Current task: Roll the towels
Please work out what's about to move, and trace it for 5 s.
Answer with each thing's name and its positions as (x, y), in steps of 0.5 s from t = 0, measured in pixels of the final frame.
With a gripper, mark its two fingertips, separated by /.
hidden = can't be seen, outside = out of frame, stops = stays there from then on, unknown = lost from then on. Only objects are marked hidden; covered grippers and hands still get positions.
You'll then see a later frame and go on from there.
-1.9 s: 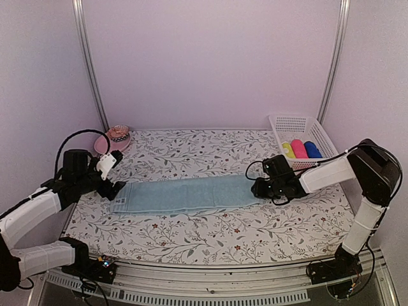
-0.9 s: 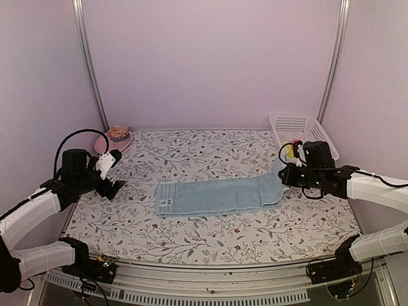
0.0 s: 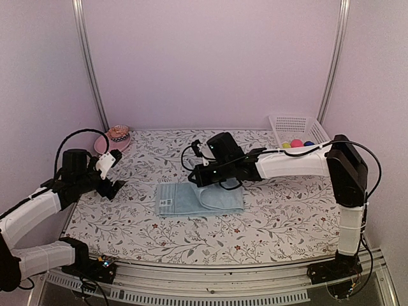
light blue towel: (205, 197) (203, 198) (201, 198) (199, 198) stops
robot's left gripper: (108, 165)/(125, 183) (108, 166)/(125, 183) (108, 166)/(125, 184) (108, 167)/(125, 184) (122, 164)/(136, 181) (153, 168)/(163, 180) (161, 177)/(168, 183) (165, 180)/(167, 182) (161, 181)/(163, 182) (156, 169)/(166, 177) (168, 191)/(169, 192)
robot's right gripper: (190, 179)/(190, 179) (184, 181)/(185, 181) (179, 186)/(179, 186) (163, 193)/(173, 190) (180, 191)/(190, 188) (211, 195)/(222, 191) (213, 197)/(225, 193) (214, 197)/(225, 194) (217, 198)/(228, 194) (219, 194)/(227, 192) (221, 192)/(225, 192)

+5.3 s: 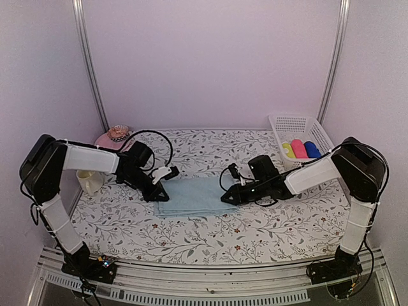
light blue towel: (196, 196) (196, 196) (196, 196) (196, 196) (196, 196) (196, 196) (198, 194) (202, 191) (206, 187) (205, 187) (201, 189)
robot's left gripper: (168, 199)/(168, 200) (167, 207)/(168, 208) (169, 189)/(172, 198) (168, 184)/(171, 189) (166, 184)/(172, 194) (166, 180)/(174, 194) (173, 182)/(183, 192) (199, 149)/(209, 163) (180, 166)/(191, 181) (173, 177)/(184, 190) (174, 176)/(185, 189)
robot's right gripper: (222, 199)/(225, 199) (226, 204)/(229, 204) (222, 185)/(227, 185) (222, 184)/(227, 184) (222, 184)/(228, 184) (223, 177)/(241, 173) (234, 177)/(254, 173) (242, 172)/(264, 169) (230, 182)/(251, 174) (231, 196)/(251, 185) (216, 210)/(235, 194)

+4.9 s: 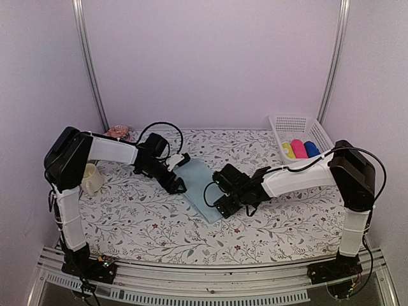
robot's left gripper: (174, 178)/(185, 191) (173, 168)/(184, 181) (164, 157)/(176, 167) (172, 170)/(182, 175) (178, 162)/(190, 170) (159, 162)/(163, 187) (170, 200)/(166, 220) (179, 204)/(175, 217) (178, 215)/(178, 215) (176, 210)/(176, 210) (174, 211)/(174, 211)
robot's right gripper: (221, 208)/(240, 192) (201, 211)/(222, 196) (215, 171)/(240, 162) (222, 179)/(246, 170) (226, 185)/(249, 173) (221, 196)/(239, 177) (224, 200)/(242, 182) (227, 201)/(246, 183) (221, 209)/(236, 187) (215, 227)/(219, 202) (212, 220)/(214, 206)

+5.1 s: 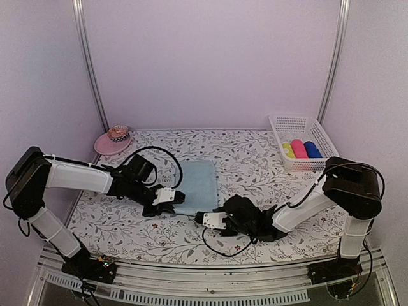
robot's left gripper: (174, 211)/(174, 212) (170, 213)/(170, 216) (166, 216)/(165, 218) (166, 209)/(166, 213) (164, 199)/(162, 220) (168, 202)/(165, 220) (171, 206)/(170, 215) (171, 211)/(170, 212) (171, 209)/(171, 209) stops
robot's right gripper: (213, 218)/(214, 211) (208, 220)/(209, 219) (206, 218)/(206, 218) (208, 221)/(208, 221) (207, 220)/(208, 220) (207, 218)/(207, 217) (208, 217)/(209, 216) (207, 217)/(209, 215) (208, 215)/(210, 213) (208, 204)/(211, 200) (203, 208)/(204, 207)

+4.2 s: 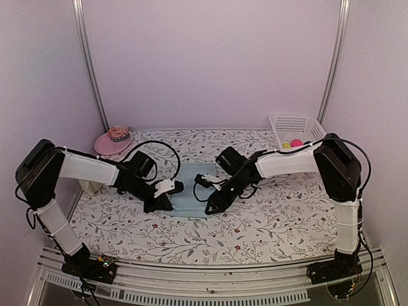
robot's left gripper: (171, 208)/(171, 209) (172, 208)/(172, 208) (172, 207)/(172, 208) (170, 199)/(172, 212) (164, 182)/(168, 204) (165, 204)/(163, 223) (168, 205)/(166, 220) (170, 203)/(169, 212) (170, 210)/(170, 210) (171, 214)/(170, 215) (169, 216)/(169, 216)
robot's right gripper: (207, 213)/(211, 208) (204, 201)/(205, 199) (203, 209)/(205, 207) (205, 209)/(207, 207) (206, 208)/(207, 207) (207, 207)/(209, 206) (207, 207)/(208, 207) (207, 207)/(208, 207) (206, 208)/(209, 206) (208, 209)/(215, 196) (210, 234)/(211, 213)

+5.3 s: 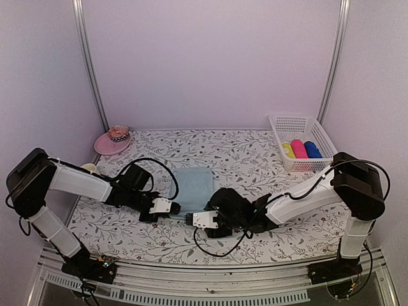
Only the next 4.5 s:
light blue towel: (193, 194) (193, 194) (193, 194) (193, 194) (193, 194) (190, 196) (186, 201) (188, 200) stops
robot's left gripper: (170, 216)/(170, 216) (170, 216)/(170, 216) (170, 216)/(170, 216) (170, 216)/(170, 216) (170, 216)/(170, 216) (168, 214)/(166, 220) (162, 205)/(159, 222) (160, 212)/(158, 226) (164, 218)/(162, 229) (165, 220)/(162, 230)
robot's right gripper: (205, 229)/(205, 210) (204, 222)/(204, 208) (204, 225)/(204, 210) (205, 226)/(205, 213) (204, 220)/(205, 211) (201, 219)/(201, 218) (196, 228)/(197, 227) (198, 226)/(198, 225) (198, 220)/(198, 220) (199, 220)/(199, 220)

